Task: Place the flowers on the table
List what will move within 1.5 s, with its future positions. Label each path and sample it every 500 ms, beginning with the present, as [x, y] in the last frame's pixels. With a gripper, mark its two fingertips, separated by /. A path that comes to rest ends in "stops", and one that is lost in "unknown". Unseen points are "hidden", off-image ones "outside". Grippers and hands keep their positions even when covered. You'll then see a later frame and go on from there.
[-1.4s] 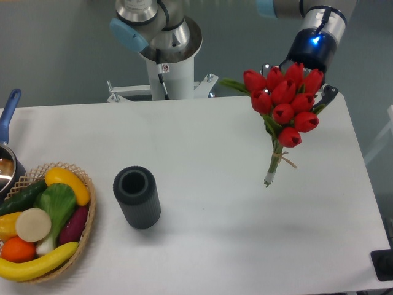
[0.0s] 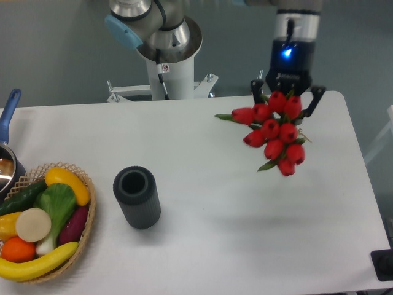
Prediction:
red tulip bouquet: [276, 131] [252, 164] [232, 210] [232, 210]
black robot gripper: [279, 122]/[291, 125] [260, 146]/[273, 152] [248, 164]/[265, 172] [243, 173]/[262, 182]

